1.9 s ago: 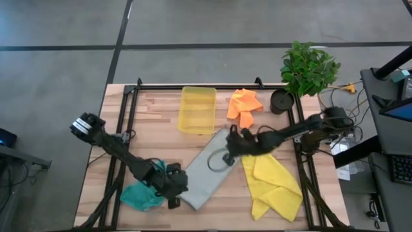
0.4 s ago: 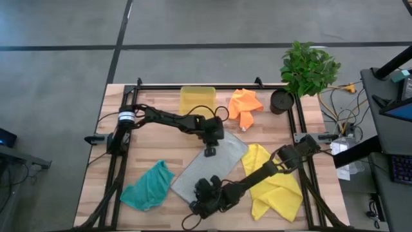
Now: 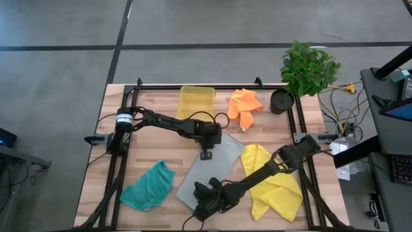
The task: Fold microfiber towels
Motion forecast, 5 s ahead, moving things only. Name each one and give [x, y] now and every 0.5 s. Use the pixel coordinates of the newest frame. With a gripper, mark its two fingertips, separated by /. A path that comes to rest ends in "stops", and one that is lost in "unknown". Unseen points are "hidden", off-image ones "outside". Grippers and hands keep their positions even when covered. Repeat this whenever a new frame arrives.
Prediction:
gray microfiber towel: [210, 171] [213, 177] [216, 181] stops
robot's left gripper: [211, 147]/[211, 147] [206, 151]/[206, 151] [206, 155]/[206, 155] [206, 156]/[206, 156] [189, 196]/[189, 196] [194, 212]/[193, 213] [202, 214]/[198, 223] [200, 213]/[196, 222] [196, 213]/[195, 214] stops
robot's right gripper: [201, 201]/[201, 201] [215, 206]/[215, 206] [221, 211]/[221, 211] [222, 191]/[222, 191] [232, 196]/[232, 196] [236, 200]/[236, 200] [237, 203]/[237, 203] [238, 203]/[238, 203] [238, 203]/[238, 203] [236, 220]/[233, 213] [234, 225]/[230, 221]

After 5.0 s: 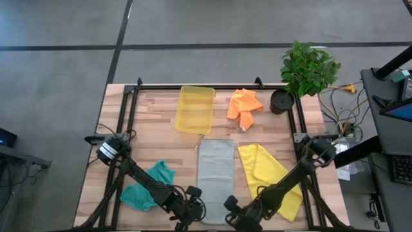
gray microfiber towel: [216, 182] [215, 187] [214, 191] [214, 186] [213, 179] [212, 174] [212, 171] stops
robot's left gripper: [198, 213]/[198, 214] [199, 214]/[199, 214] [196, 228]/[196, 228] [199, 216]/[199, 216] [195, 192]/[195, 192] [195, 175]/[195, 175] [199, 162]/[199, 162] [201, 157]/[201, 157] [201, 150]/[201, 152] [201, 144]/[201, 150] [200, 171]/[200, 172]
robot's right gripper: [234, 225]/[230, 221] [233, 220]/[233, 220] [234, 227]/[234, 227] [232, 209]/[232, 209] [229, 191]/[229, 191] [228, 174]/[228, 174] [229, 167]/[229, 167] [233, 162]/[233, 162] [232, 156]/[232, 154] [231, 152]/[232, 149] [230, 171]/[230, 168]

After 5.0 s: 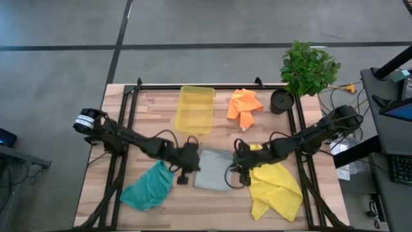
gray microfiber towel: [214, 169] [214, 169] [214, 169] [213, 172] [211, 180] [211, 176] [209, 168] [208, 166] [208, 185] [206, 182] [201, 178]
robot's left gripper: [200, 171]/[200, 172] [199, 179]/[198, 185] [198, 182]/[196, 190] [195, 183]/[194, 187] [195, 203]/[195, 203] [196, 186]/[196, 186] [193, 177]/[193, 177] [191, 182]/[191, 182] [191, 179]/[191, 179] [188, 181]/[188, 181] [183, 174]/[182, 177]
robot's right gripper: [230, 171]/[230, 168] [228, 193]/[227, 185] [225, 196]/[224, 187] [227, 191]/[226, 187] [229, 202]/[229, 202] [227, 190]/[227, 189] [222, 175]/[222, 175] [222, 175]/[222, 174] [223, 180]/[223, 180] [220, 173]/[220, 173] [219, 167]/[219, 164]

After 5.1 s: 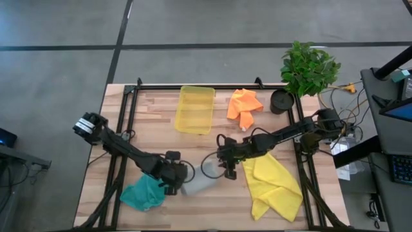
robot's left gripper: [181, 172]/[181, 176] [183, 168]/[183, 173] [185, 168]/[186, 173] [189, 173]/[190, 178] [188, 174]/[189, 179] [188, 173]/[189, 178] [189, 172]/[190, 177] [190, 172]/[191, 177] [195, 174]/[196, 179] stops
robot's right gripper: [219, 166]/[219, 162] [212, 184]/[211, 176] [204, 191]/[201, 181] [202, 184]/[199, 176] [209, 182]/[207, 174] [217, 180]/[214, 172] [221, 185]/[217, 177] [217, 181]/[213, 175] [213, 178]/[209, 172] [213, 179]/[208, 173] [212, 182]/[210, 179]

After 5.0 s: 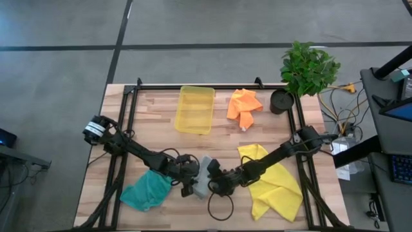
gray microfiber towel: [203, 177] [202, 179] [190, 158] [181, 112] [185, 90] [191, 89] [192, 92] [195, 96] [199, 100] [199, 102] [201, 103]
yellow plastic container: [195, 110] [195, 110] [195, 110] [195, 110] [195, 110] [195, 111] [195, 115] [194, 117] stops
robot's left gripper: [197, 176]/[198, 181] [193, 166]/[193, 171] [173, 148]/[173, 153] [163, 140]/[163, 146] [154, 135]/[154, 141] [153, 133]/[154, 139] [156, 117]/[158, 123] [179, 107]/[182, 114] [193, 96]/[197, 105] [190, 95]/[194, 103] [194, 97]/[198, 105]
robot's right gripper: [212, 182]/[210, 179] [208, 178]/[207, 178] [199, 159]/[199, 159] [187, 102]/[187, 101] [198, 72]/[198, 72] [198, 87]/[198, 87] [195, 97]/[195, 97] [197, 91]/[198, 90] [198, 94]/[198, 94] stops

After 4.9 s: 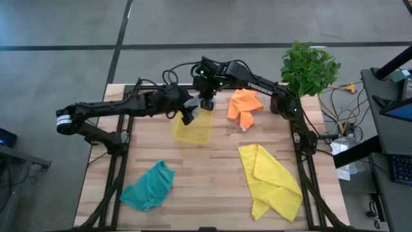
gray microfiber towel: [200, 103] [203, 104] [203, 109] [202, 111] [200, 111] [195, 119] [193, 119] [190, 119] [188, 119] stops
robot's left gripper: [193, 97]/[197, 105] [194, 96]/[199, 103] [192, 101]/[196, 109] [191, 105]/[193, 110] [190, 110]/[190, 110] [189, 109]/[189, 109] [183, 109]/[183, 109] [180, 110]/[180, 110] [182, 111]/[182, 111] [177, 114]/[177, 114] [177, 116]/[177, 116]
robot's right gripper: [199, 97]/[199, 97] [203, 103]/[203, 102] [204, 109]/[204, 109] [205, 110]/[204, 109] [204, 110]/[204, 108] [202, 114]/[201, 109] [188, 115]/[189, 108] [182, 114]/[184, 106] [183, 115]/[185, 107] [190, 118]/[192, 110] [197, 119]/[197, 113]

